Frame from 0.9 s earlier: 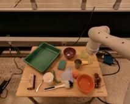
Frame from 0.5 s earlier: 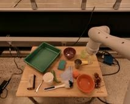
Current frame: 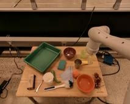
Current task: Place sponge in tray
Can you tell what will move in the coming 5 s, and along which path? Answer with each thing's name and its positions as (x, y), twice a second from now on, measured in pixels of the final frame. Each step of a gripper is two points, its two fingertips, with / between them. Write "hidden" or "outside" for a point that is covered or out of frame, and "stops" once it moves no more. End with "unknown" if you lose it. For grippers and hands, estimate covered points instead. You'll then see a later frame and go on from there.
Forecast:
robot's right gripper: (88, 65)/(84, 54) (88, 65)/(84, 54) (88, 65)/(84, 54) (88, 65)/(83, 54) (80, 65)/(75, 55) (68, 67)/(62, 58) (64, 70)/(57, 62) (63, 69)/(55, 62) (64, 68)/(56, 61) (66, 68)/(58, 62) (65, 69)/(58, 64)

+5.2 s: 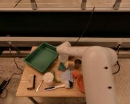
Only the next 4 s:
teal sponge: (63, 66) (63, 67) (61, 64) (56, 59) (48, 56) (42, 60) (41, 61) stops
robot's right gripper: (64, 68)/(59, 65) (62, 67)/(62, 66) (61, 65)/(61, 65) (57, 58)/(57, 58) (48, 56)/(47, 56) (43, 59)/(42, 59) (43, 61)/(39, 59) (45, 64)/(36, 58) (47, 63)/(38, 56)

